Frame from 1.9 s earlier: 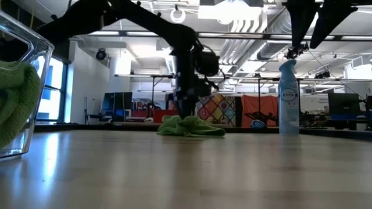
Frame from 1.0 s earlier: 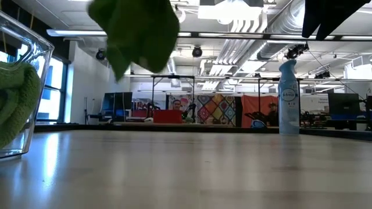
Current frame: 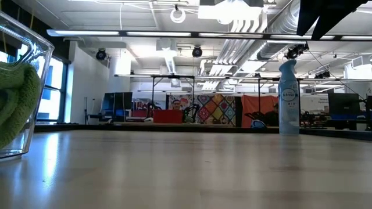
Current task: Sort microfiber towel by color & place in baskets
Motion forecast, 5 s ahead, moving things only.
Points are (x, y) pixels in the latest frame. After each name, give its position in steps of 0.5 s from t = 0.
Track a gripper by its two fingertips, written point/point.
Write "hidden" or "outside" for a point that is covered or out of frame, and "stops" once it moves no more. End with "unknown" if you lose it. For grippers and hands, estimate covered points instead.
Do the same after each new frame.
green microfiber towel: hidden (3, 51) (3, 57) (1, 67) stops
robot's right gripper: (300, 38)/(314, 41) (294, 36)/(308, 40) (294, 36)/(307, 40) (291, 35)/(305, 39) stops

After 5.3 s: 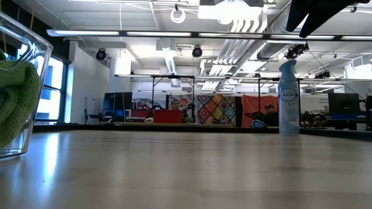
robot's left gripper: outside (108, 15)/(108, 15) (109, 42)/(109, 42) (95, 50)/(95, 50) (90, 49)/(90, 49) (90, 45)/(90, 45) (88, 42)/(88, 42) (90, 47)/(90, 47) stops
robot's right gripper: (289, 34)/(302, 39) (277, 35)/(291, 41) (268, 41)/(283, 46) (262, 47)/(277, 51) (262, 51)/(277, 54) (263, 51)/(278, 54) (263, 51)/(278, 54) (273, 57)/(286, 58) (264, 88)/(265, 88) (255, 97)/(255, 97) (277, 72)/(277, 72)

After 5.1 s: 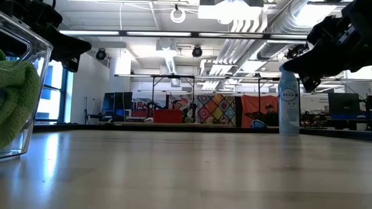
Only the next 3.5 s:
robot's right gripper: (282, 67)/(282, 67) (292, 45)/(292, 45) (293, 50)/(293, 50) stops

